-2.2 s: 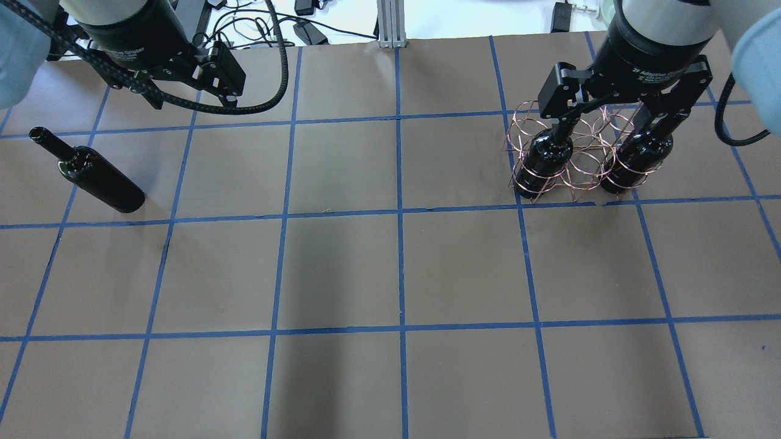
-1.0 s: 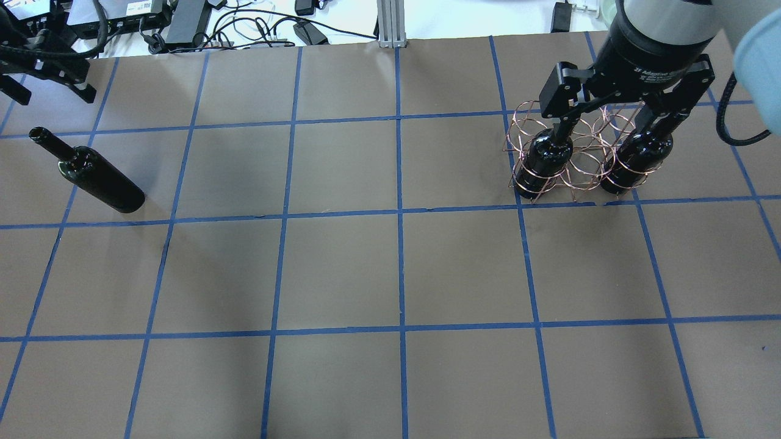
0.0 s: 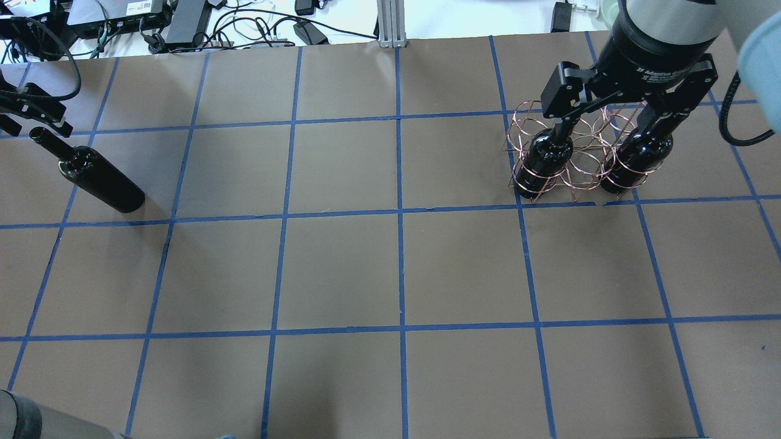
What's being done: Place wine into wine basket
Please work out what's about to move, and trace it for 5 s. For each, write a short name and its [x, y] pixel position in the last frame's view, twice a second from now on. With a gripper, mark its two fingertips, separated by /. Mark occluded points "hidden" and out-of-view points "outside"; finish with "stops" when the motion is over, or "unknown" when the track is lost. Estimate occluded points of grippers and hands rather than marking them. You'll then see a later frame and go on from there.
dark wine bottle: [96, 176] [96, 176] [96, 176] [96, 176] [96, 176] [94, 174] [101, 170] [134, 164] [195, 169] [277, 208] [315, 236]
robot's left gripper: [21, 132]/[68, 133] [27, 138]/[74, 139] [31, 145]/[77, 145] [35, 151]/[81, 149] [45, 154]/[77, 152] [55, 157]/[72, 156] [48, 153]/[66, 151] [100, 141]/[120, 137] [205, 160]/[226, 154] [276, 214]/[297, 208] [311, 239]/[331, 232]

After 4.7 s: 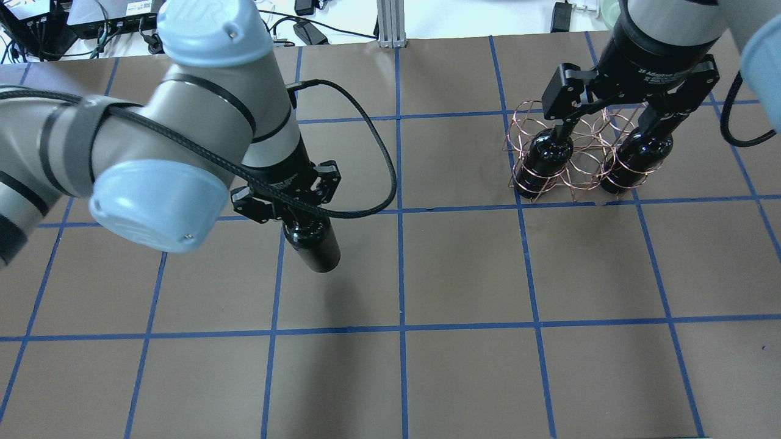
dark wine bottle: [309, 234] [320, 240] [329, 262] [323, 268] [319, 275] [323, 280] [325, 283] stops
robot's left gripper: [299, 228]/[320, 221] [314, 245]/[333, 238] [312, 255]/[332, 248] [301, 258]/[321, 253] [302, 263]/[322, 258] [304, 265]/[324, 259] [307, 267]/[327, 261] [308, 271]/[328, 266] [300, 268]/[334, 259] [281, 250]/[338, 236] [218, 185]/[279, 174]
robot's right gripper: [562, 132]/[639, 129] [562, 132]/[638, 129] [561, 131]/[637, 128] [562, 128]/[638, 124] [562, 123]/[639, 121] [561, 121]/[637, 119] [559, 120]/[635, 118] [557, 121]/[633, 120] [557, 119]/[633, 124] [558, 115]/[635, 120] [545, 111]/[621, 117]

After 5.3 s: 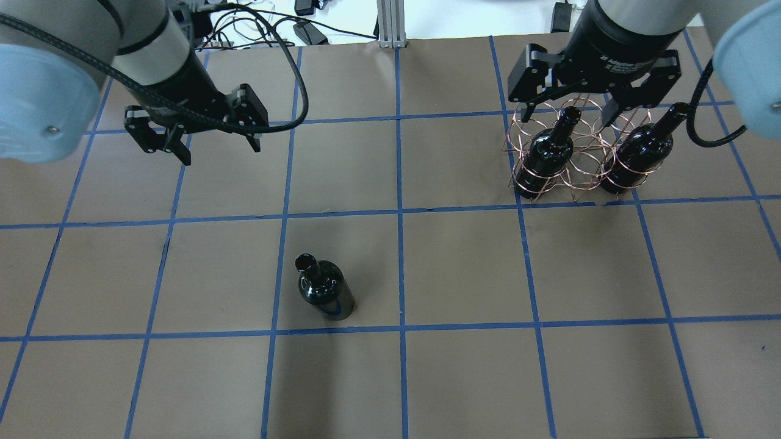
dark wine bottle: [325, 287] [325, 287] [325, 287] [325, 287] [325, 287] [325, 287] [325, 287] [325, 287] [343, 264] [532, 206] [602, 160]
robot's left gripper: [181, 153]/[243, 139] [117, 121]/[181, 101] [99, 117]/[164, 97] [77, 119]/[143, 101] [56, 123]/[122, 102] [56, 128]/[122, 107] [57, 129]/[123, 108] [63, 129]/[128, 107] [72, 129]/[137, 107] [122, 125]/[186, 103] [172, 125]/[236, 104]
robot's right gripper: [508, 122]/[582, 126] [411, 136]/[480, 147] [319, 185]/[382, 203] [276, 240]/[334, 253] [278, 259]/[333, 268] [290, 265]/[333, 272] [298, 266]/[326, 271] [305, 262]/[325, 265] [375, 220]/[398, 223] [544, 165]/[571, 164] [645, 104]/[673, 103]

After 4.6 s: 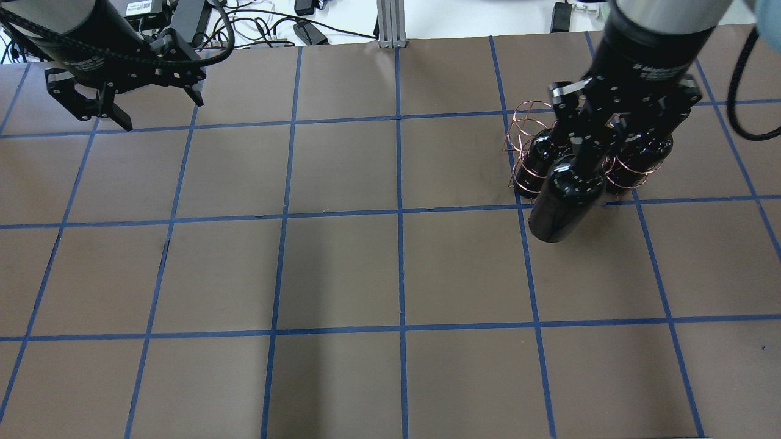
dark wine bottle: [570, 194] [610, 152] [640, 125] [627, 114] [622, 107] [616, 118] [609, 130] [603, 139] [598, 146] stops
robot's left gripper: [132, 125]/[196, 103] [177, 127]/[240, 106] [189, 139]/[251, 119] [197, 145]/[259, 126] [201, 147]/[265, 130] [187, 126]/[253, 114] [160, 117]/[226, 106] [156, 118]/[223, 109] [156, 123]/[223, 114] stops
robot's right gripper: [574, 155]/[602, 154] [648, 92]/[676, 91] [670, 71]/[697, 71] [654, 64]/[679, 64] [647, 57]/[671, 57] [640, 68]/[663, 68] [631, 84]/[653, 84] [617, 101]/[637, 101] [614, 104]/[637, 104] [611, 86]/[675, 86] [604, 109]/[680, 107]

